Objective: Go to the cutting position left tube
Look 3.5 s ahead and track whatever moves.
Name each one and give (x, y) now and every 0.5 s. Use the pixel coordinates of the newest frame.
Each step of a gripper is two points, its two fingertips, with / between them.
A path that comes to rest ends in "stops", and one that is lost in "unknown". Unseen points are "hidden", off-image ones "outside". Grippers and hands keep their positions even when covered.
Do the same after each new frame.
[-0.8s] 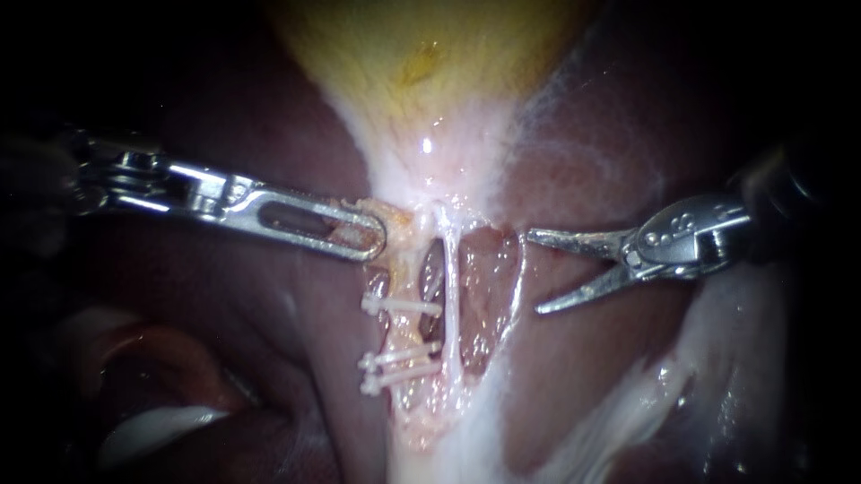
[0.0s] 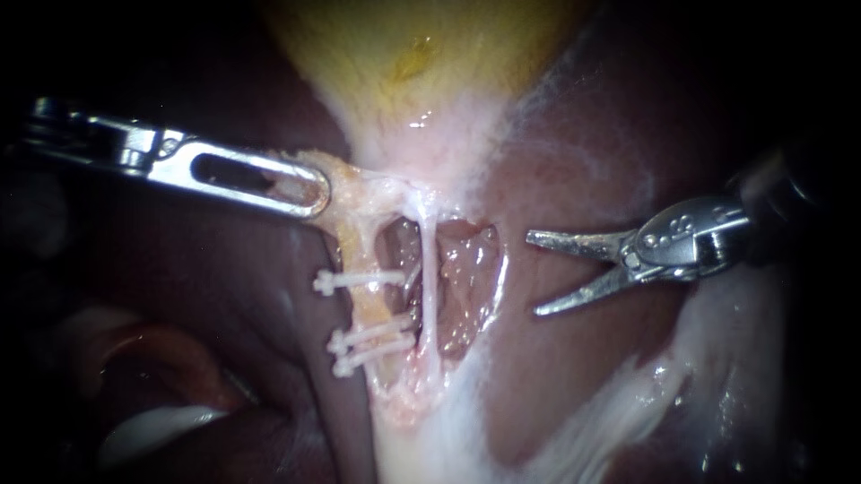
right gripper: (527, 238)/(535, 312) (479, 257)/(484, 329) (431, 276)/(432, 346) (394, 291)/(390, 358) (386, 300)/(374, 362) (377, 300)/(355, 353) (363, 302)/(329, 347) (354, 304)/(312, 344)

